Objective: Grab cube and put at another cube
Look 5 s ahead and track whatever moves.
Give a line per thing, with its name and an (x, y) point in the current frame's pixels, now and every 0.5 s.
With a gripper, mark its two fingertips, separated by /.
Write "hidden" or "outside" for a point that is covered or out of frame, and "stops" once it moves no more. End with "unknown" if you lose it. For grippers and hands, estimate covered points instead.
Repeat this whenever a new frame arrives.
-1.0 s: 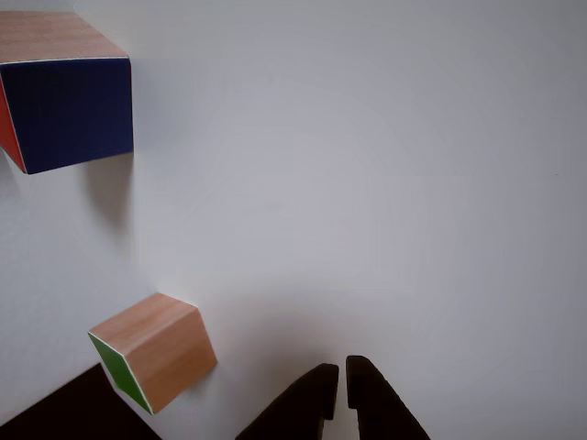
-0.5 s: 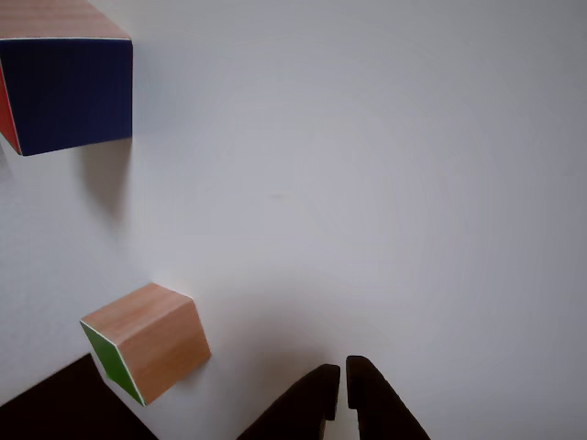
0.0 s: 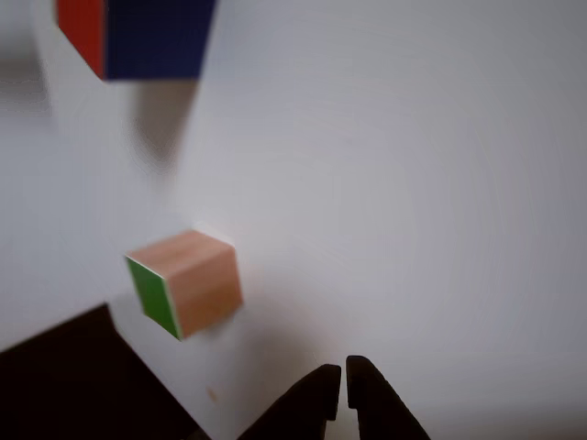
wooden cube with green face: (185, 282) (156, 172) (203, 122) (246, 209) (235, 292) (242, 330) (244, 349) (245, 363) (246, 374) stops
black robot gripper: (335, 366)/(354, 357) (335, 366)/(354, 357) (308, 362)/(354, 355) (182, 351)/(355, 351) (114, 360)/(355, 351) (110, 362)/(355, 351) (120, 360)/(355, 351) (134, 356)/(355, 351) (145, 354)/(355, 351) stops

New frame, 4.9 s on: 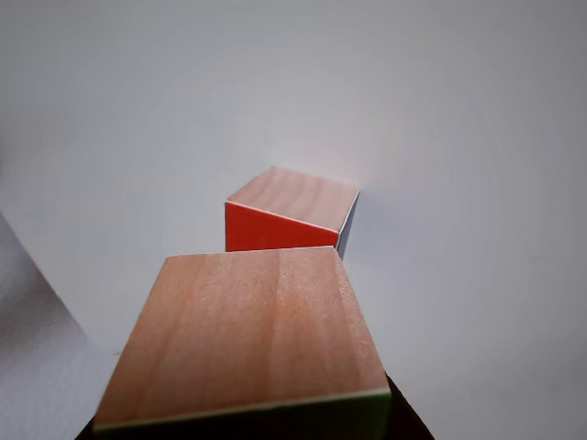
wooden cube with green face: (246, 374) (246, 374) (228, 375) (210, 376) (192, 311) (209, 147) (160, 23) (84, 82) (0, 126) (0, 153) (0, 170)
black robot gripper: (145, 354)/(355, 351) (145, 354)/(355, 351) (126, 358)/(355, 351) (107, 362)/(355, 350) (83, 368)/(355, 350) (68, 372)/(355, 351) (96, 364)/(355, 351) (332, 365)/(353, 357) stops

